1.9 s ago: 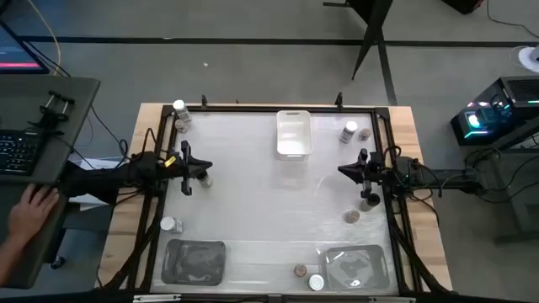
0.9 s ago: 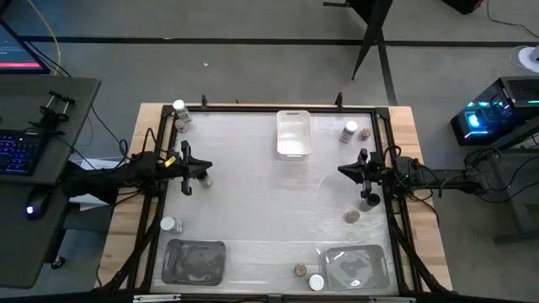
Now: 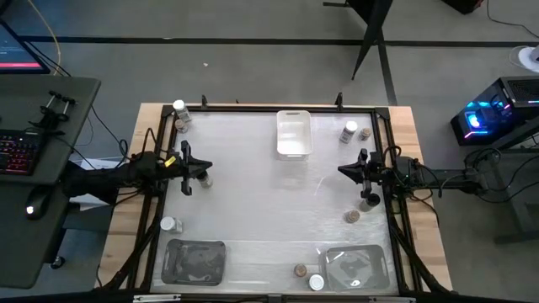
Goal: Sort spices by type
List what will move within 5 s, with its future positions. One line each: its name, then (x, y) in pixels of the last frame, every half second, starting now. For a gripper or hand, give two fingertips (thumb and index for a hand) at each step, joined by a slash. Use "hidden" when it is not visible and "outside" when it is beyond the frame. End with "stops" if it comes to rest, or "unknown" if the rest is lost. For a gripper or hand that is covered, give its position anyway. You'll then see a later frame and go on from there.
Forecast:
robot's right gripper: (338, 169)/(338, 169) (338, 169)/(338, 169) (339, 166)/(339, 166) (348, 129)/(348, 129) (345, 122)/(358, 118) (341, 124)/(359, 124) (344, 125)/(362, 128) (343, 132)/(360, 137) (341, 128)/(357, 133) (342, 126)/(356, 131) (342, 128)/(352, 130)

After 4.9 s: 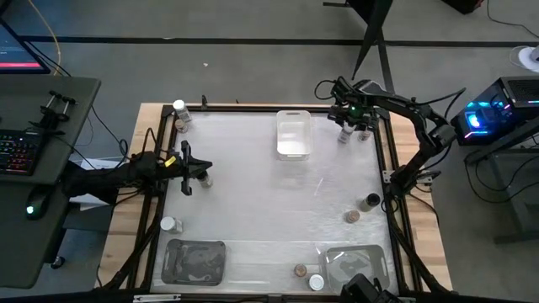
white-capped spice bottle: (347, 132) (347, 119) (316, 108) (299, 118) (297, 123) (292, 130) (289, 134) (298, 116) stops
hand on the right: outside outside outside (320, 301)/(327, 285) outside outside outside (323, 301)/(330, 287) (322, 298)/(327, 275) (324, 298)/(329, 274) outside
robot's right gripper: (343, 127)/(353, 130) (343, 117)/(353, 117) (304, 106)/(313, 102) (299, 123)/(301, 114) (299, 127)/(298, 117) (290, 139)/(283, 128) (295, 121)/(294, 109) (300, 122)/(300, 112) (302, 124)/(301, 114) (302, 122)/(301, 111) (304, 122)/(306, 110)

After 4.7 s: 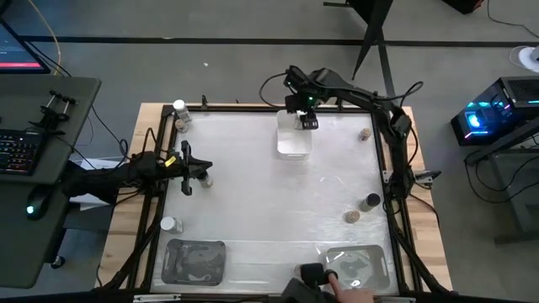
robot's right gripper: (304, 119)/(303, 107) (311, 150)/(313, 140) (318, 217)/(319, 205) (325, 273)/(321, 257) (322, 288)/(314, 272) (319, 294)/(311, 277) (322, 292)/(312, 274) (320, 295)/(309, 270) (319, 294)/(309, 270) (317, 289)/(311, 274) (312, 269)/(308, 254)

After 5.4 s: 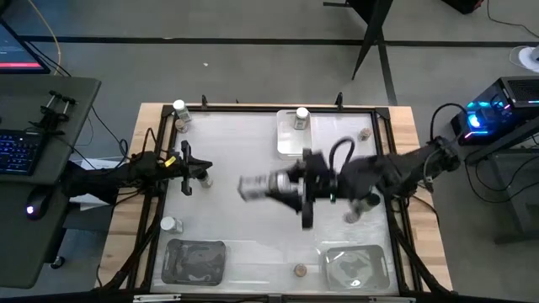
white-capped spice bottle: (264, 185) (322, 225) (379, 266) (353, 230) (286, 138) (286, 111) (285, 115) (285, 118) stops
robot's right gripper: (266, 191)/(267, 177) (290, 183)/(278, 165) (366, 275)/(344, 265) outside (277, 128)/(289, 118) (287, 112)/(297, 110) (281, 117)/(291, 115) (281, 117)/(292, 116) (281, 115)/(291, 115) (283, 110)/(294, 109) (283, 115)/(294, 115)

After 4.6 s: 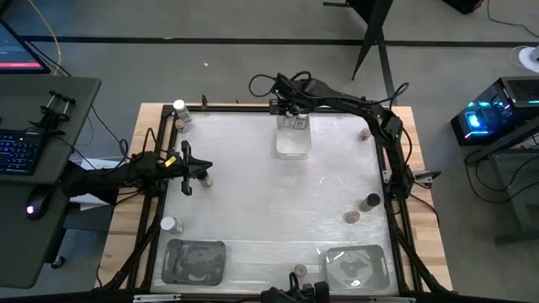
robot's right gripper: (284, 111)/(295, 110) (283, 116)/(293, 115) (282, 115)/(292, 116) (282, 114)/(293, 114) (279, 114)/(295, 114) (274, 106)/(290, 105) (281, 106)/(297, 100) (308, 111)/(316, 105) (312, 109)/(312, 108) stops

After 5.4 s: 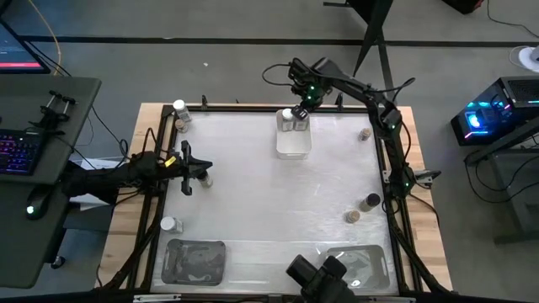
robot's left gripper: (212, 164)/(212, 164) (212, 164)/(212, 164) (212, 164)/(212, 164) (212, 164)/(212, 164) (212, 164)/(212, 164) (199, 150)/(199, 150) (204, 179)/(204, 179) (181, 222)/(179, 232) (171, 208)/(171, 225) (169, 213)/(168, 231) (172, 213)/(170, 230)
robot's right gripper: (308, 114)/(308, 114) (305, 113)/(305, 113) (307, 111)/(307, 111) (305, 106)/(305, 106) (322, 149)/(322, 149) (323, 168)/(323, 168) (319, 159)/(319, 159) stops

